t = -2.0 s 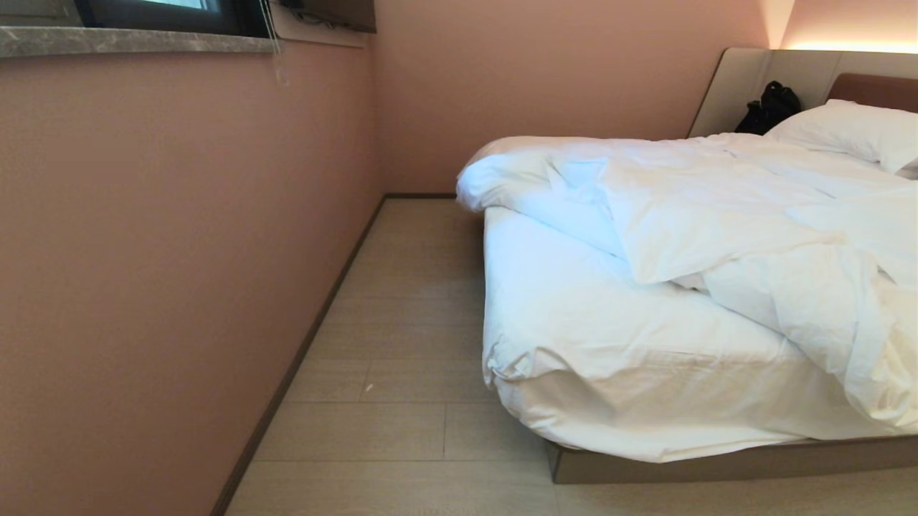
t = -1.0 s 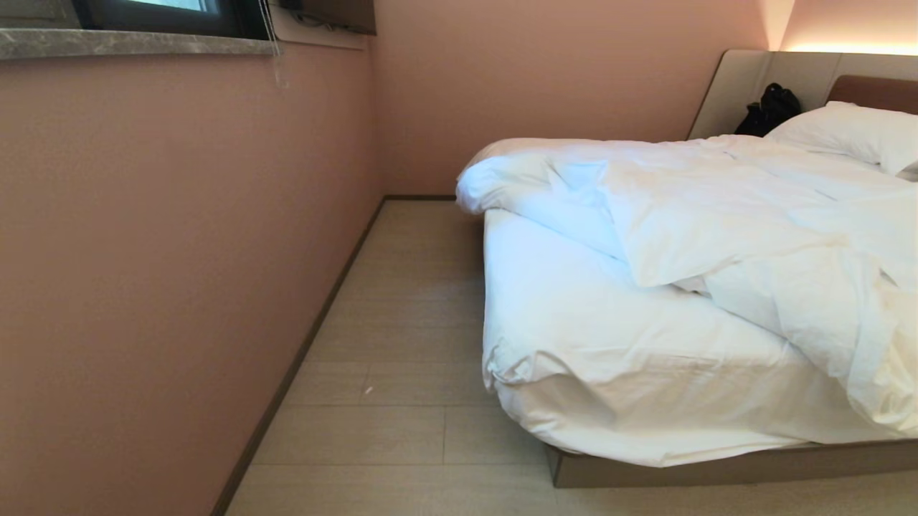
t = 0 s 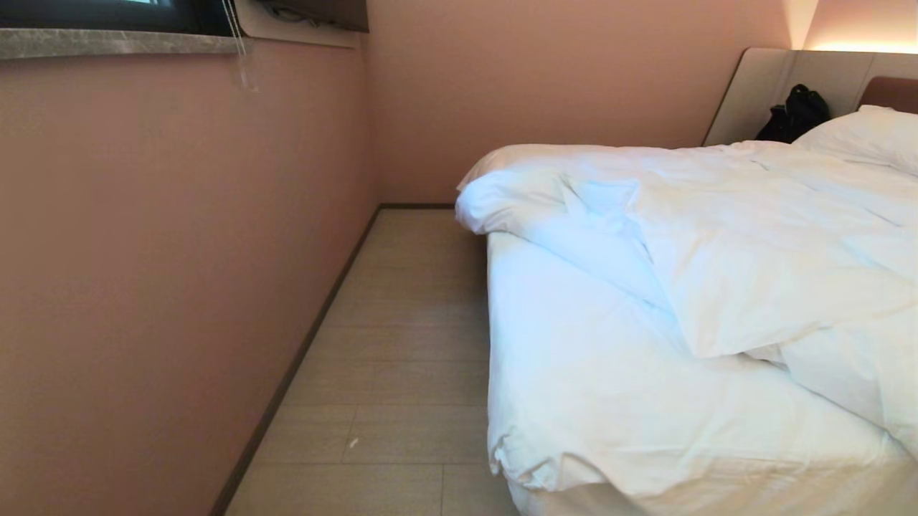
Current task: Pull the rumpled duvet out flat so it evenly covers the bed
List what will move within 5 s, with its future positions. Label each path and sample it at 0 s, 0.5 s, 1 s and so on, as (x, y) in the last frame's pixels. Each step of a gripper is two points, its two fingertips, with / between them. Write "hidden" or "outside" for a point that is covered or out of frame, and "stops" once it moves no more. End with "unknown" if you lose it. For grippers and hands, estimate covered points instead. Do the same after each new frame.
white duvet: (729, 255) (730, 258) (730, 258) (727, 263) (723, 272) (713, 282) (698, 293) (680, 302) (660, 306) (636, 308) (628, 308)

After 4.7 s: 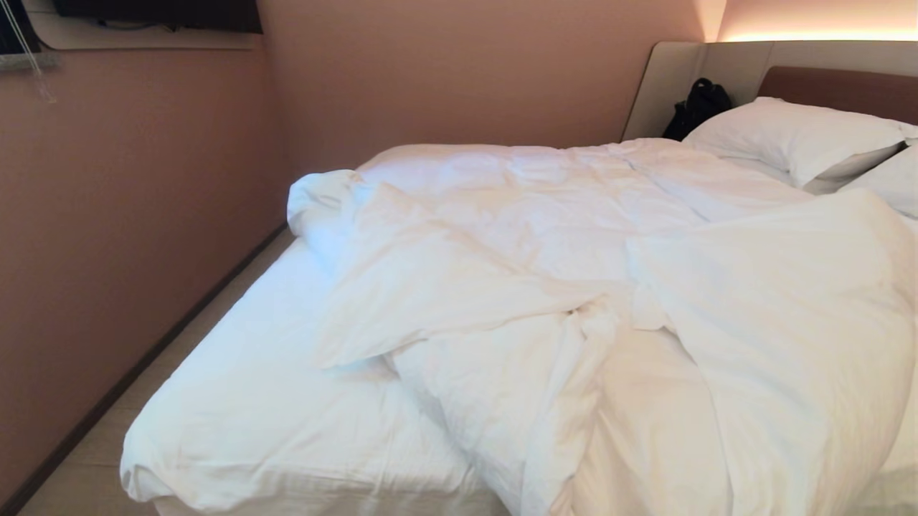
robot's left gripper: outside outside outside outside (198, 292)/(201, 292) (317, 285)/(319, 285) (337, 311)/(338, 311) (312, 310)/(323, 309) (311, 314)/(335, 309) (318, 324)/(344, 319) (330, 327)/(355, 320)

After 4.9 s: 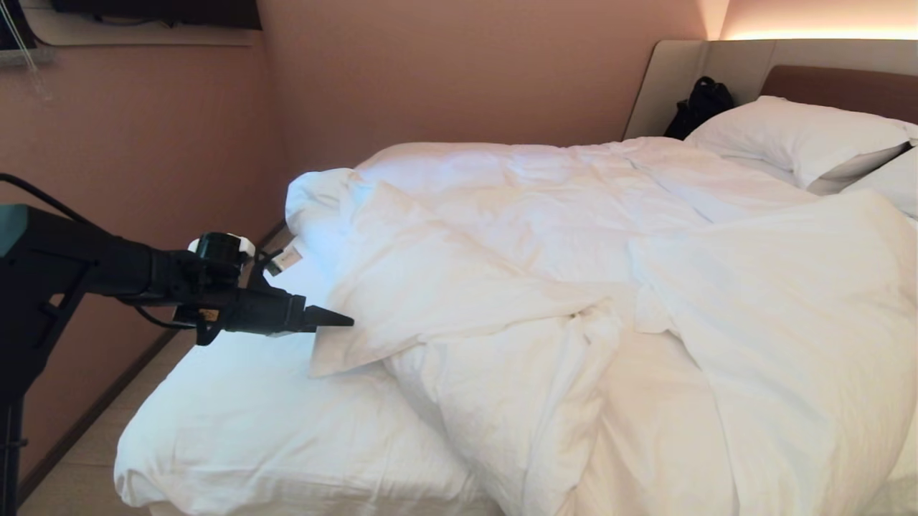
white duvet: (628, 308) (628, 308) (628, 308) (627, 308) (619, 308) (610, 308) (582, 311) (542, 317) (501, 334) (487, 347) (483, 345)
robot's left gripper: (329, 327)/(353, 320) (341, 328)/(364, 321) (353, 330)/(376, 325) (357, 324)/(367, 321) (357, 316)/(359, 316) (288, 265)/(289, 263) (148, 240)/(150, 238) (3, 237)/(5, 235) outside outside outside

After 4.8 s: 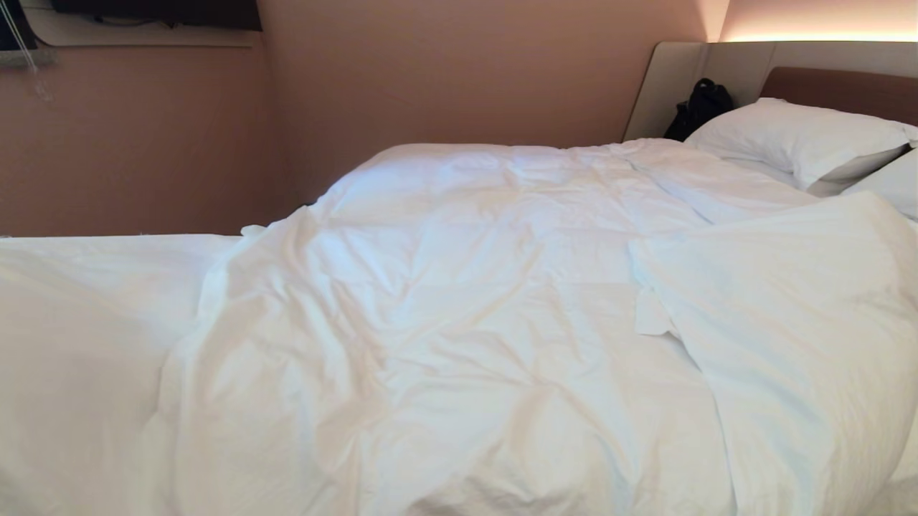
white duvet: (483, 345) (482, 344) (490, 349) (498, 351) (500, 352) (503, 352) (514, 353) (530, 350) stops

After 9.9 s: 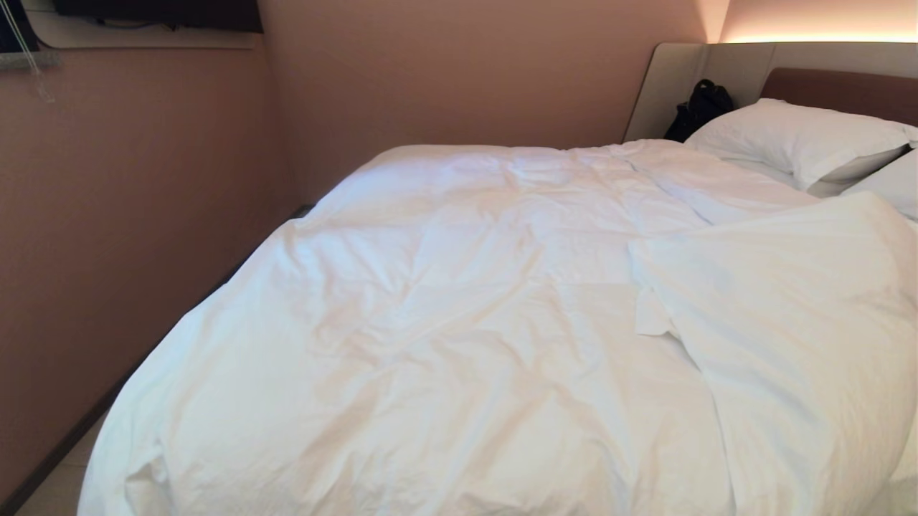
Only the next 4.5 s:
white duvet: (536, 348) (533, 346) (527, 344) (498, 341) (470, 337) (438, 335) (401, 334) (364, 333) (336, 329) (318, 327)

